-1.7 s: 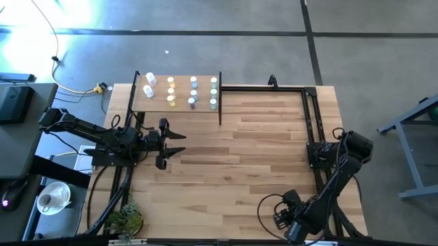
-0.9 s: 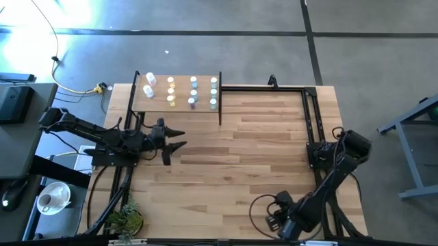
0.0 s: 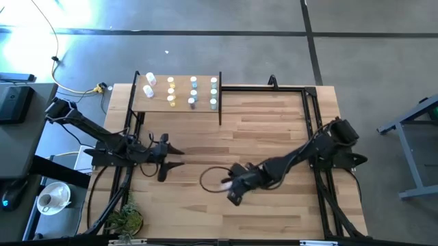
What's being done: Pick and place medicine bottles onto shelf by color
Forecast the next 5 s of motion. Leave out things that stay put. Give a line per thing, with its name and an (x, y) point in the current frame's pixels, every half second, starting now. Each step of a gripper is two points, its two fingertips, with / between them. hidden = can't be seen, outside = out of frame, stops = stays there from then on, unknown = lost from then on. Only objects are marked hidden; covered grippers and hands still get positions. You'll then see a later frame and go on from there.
pink medicine bottle with white cap: (228, 186) (212, 170) (205, 164) (205, 163) (205, 165) (206, 165) (206, 164) (206, 157) (194, 135) (175, 116) (164, 113)
robot's left gripper: (185, 154)/(185, 163) (186, 161)/(185, 170) (189, 162)/(188, 172) (198, 161)/(197, 171) (207, 160)/(207, 170) (207, 163)/(206, 169) (206, 163)/(206, 169) (207, 157)/(207, 163) (198, 131)/(200, 138) (173, 113)/(178, 117) (159, 110)/(165, 113)
robot's right gripper: (230, 189)/(233, 185) (214, 173)/(216, 168) (207, 165)/(209, 160) (207, 165)/(209, 160) (208, 168)/(210, 163) (208, 168)/(210, 163) (208, 168)/(210, 162) (211, 162)/(214, 154) (225, 155)/(228, 147) (231, 159)/(234, 150) (231, 159)/(234, 150)

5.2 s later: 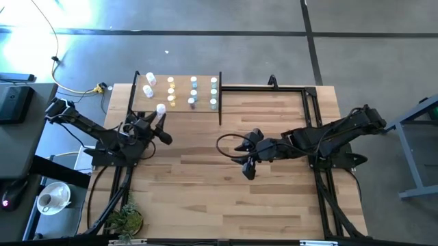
pink medicine bottle with white cap: (160, 111) (151, 103) (144, 99) (146, 101) (153, 104) (159, 107) (164, 118) (168, 128) (171, 137) stops
robot's left gripper: (159, 111)/(165, 114) (149, 101)/(155, 103) (143, 100)/(149, 100) (143, 101)/(150, 102) (158, 107)/(163, 110) (160, 106)/(164, 111) (167, 118)/(170, 124) (171, 129)/(172, 136) (172, 137)/(171, 144) stops
robot's right gripper: (232, 159)/(235, 150) (232, 159)/(235, 150) (232, 157)/(235, 148) (232, 157)/(235, 148) (227, 146)/(230, 137) (219, 140)/(221, 130) (204, 138)/(205, 126) (199, 135)/(202, 125) (195, 150)/(195, 139) (188, 144)/(188, 133) (187, 146)/(187, 135)

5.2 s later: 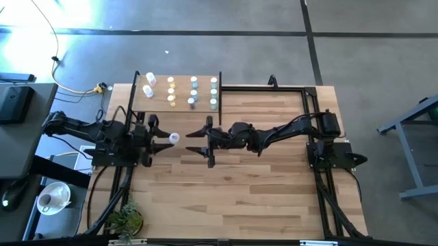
pink medicine bottle with white cap: (174, 139) (184, 140) (190, 140) (191, 139) (191, 140) (192, 142) (196, 148) (199, 152) (200, 156) stops
robot's left gripper: (175, 138)/(174, 144) (185, 139)/(184, 146) (192, 139)/(191, 146) (192, 137)/(192, 144) (193, 137)/(193, 147) (190, 134)/(190, 146) (182, 135)/(182, 146) (189, 145)/(188, 156) (197, 148)/(196, 158) (200, 152)/(198, 162) (200, 154)/(198, 160)
robot's right gripper: (186, 147)/(186, 137) (186, 149)/(186, 138) (186, 150)/(186, 140) (186, 148)/(186, 141) (187, 149)/(187, 142) (188, 151)/(188, 145) (195, 157)/(195, 151) (197, 160)/(198, 155) (199, 166)/(200, 161) stops

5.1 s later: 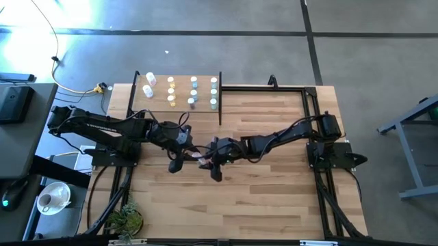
pink medicine bottle with white cap: (199, 158) (195, 150) (173, 125) (159, 109) (151, 100) (148, 97) stops
robot's left gripper: (199, 154)/(198, 160) (195, 146)/(194, 152) (172, 122)/(174, 127) (156, 106)/(161, 110) (146, 99)/(152, 102) (145, 98)/(150, 100) (144, 100)/(151, 103) (142, 97)/(149, 101) stops
robot's right gripper: (199, 166)/(200, 159) (201, 160)/(202, 150) (207, 151)/(209, 141) stops

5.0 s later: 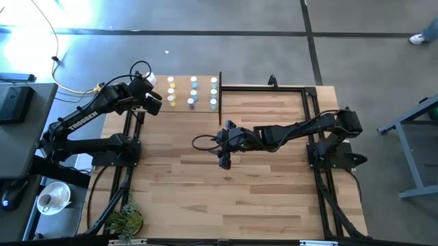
robot's left gripper: (141, 96)/(149, 100) (139, 91)/(147, 95) (150, 95)/(155, 101) (152, 103)/(155, 110) (165, 121)/(165, 129) (171, 131)/(170, 139) (174, 137)/(172, 145) (175, 139)/(173, 147) stops
robot's right gripper: (209, 151)/(211, 141) (209, 151)/(211, 141) (210, 149)/(211, 139) (224, 137)/(226, 125) (241, 131)/(244, 119) (242, 133)/(245, 121) (256, 131)/(259, 122) (269, 133)/(271, 123) (271, 136)/(272, 128) (270, 137)/(272, 129) (272, 130)/(275, 123)

